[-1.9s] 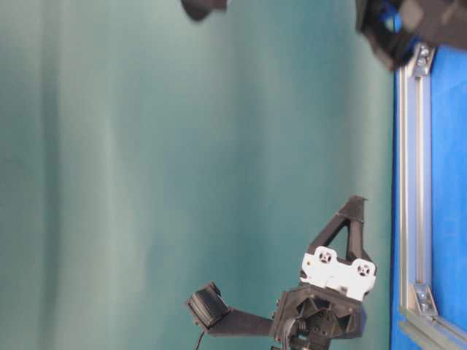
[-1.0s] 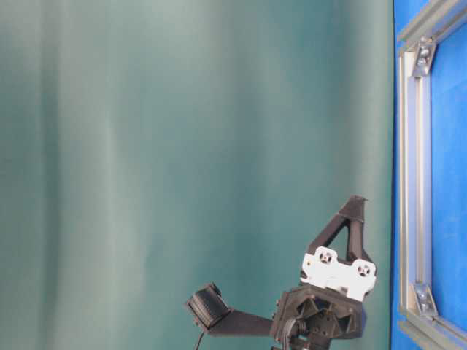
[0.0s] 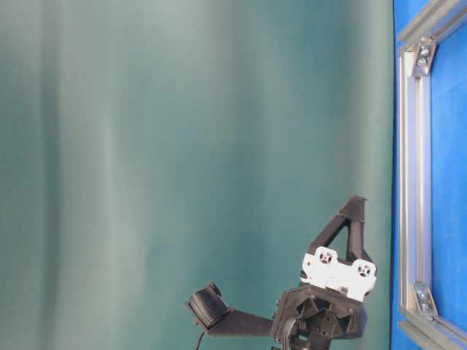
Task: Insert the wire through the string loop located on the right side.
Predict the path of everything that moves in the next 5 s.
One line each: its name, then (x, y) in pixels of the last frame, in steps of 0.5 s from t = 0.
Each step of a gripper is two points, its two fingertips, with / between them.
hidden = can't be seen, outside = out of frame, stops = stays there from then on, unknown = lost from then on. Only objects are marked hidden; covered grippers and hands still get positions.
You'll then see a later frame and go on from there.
left gripper: (359, 196)/(359, 196) (359, 196)/(359, 196) (359, 196)/(359, 196) (359, 196)/(359, 196) (359, 196)/(359, 196) (359, 196)/(359, 196) (359, 196)/(359, 196) (375, 195)/(375, 195) (418, 191)/(418, 191) (452, 181)/(452, 181) (438, 138)/(438, 138)

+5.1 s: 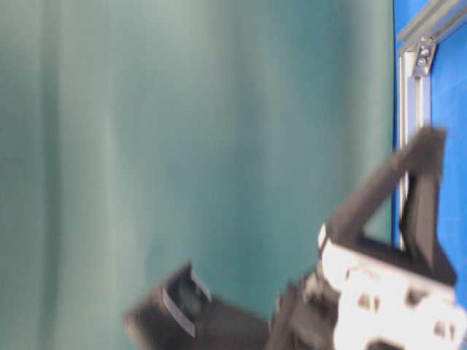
left gripper: (435, 129)/(435, 129) (407, 2)/(407, 2) outside outside outside outside outside outside outside outside outside

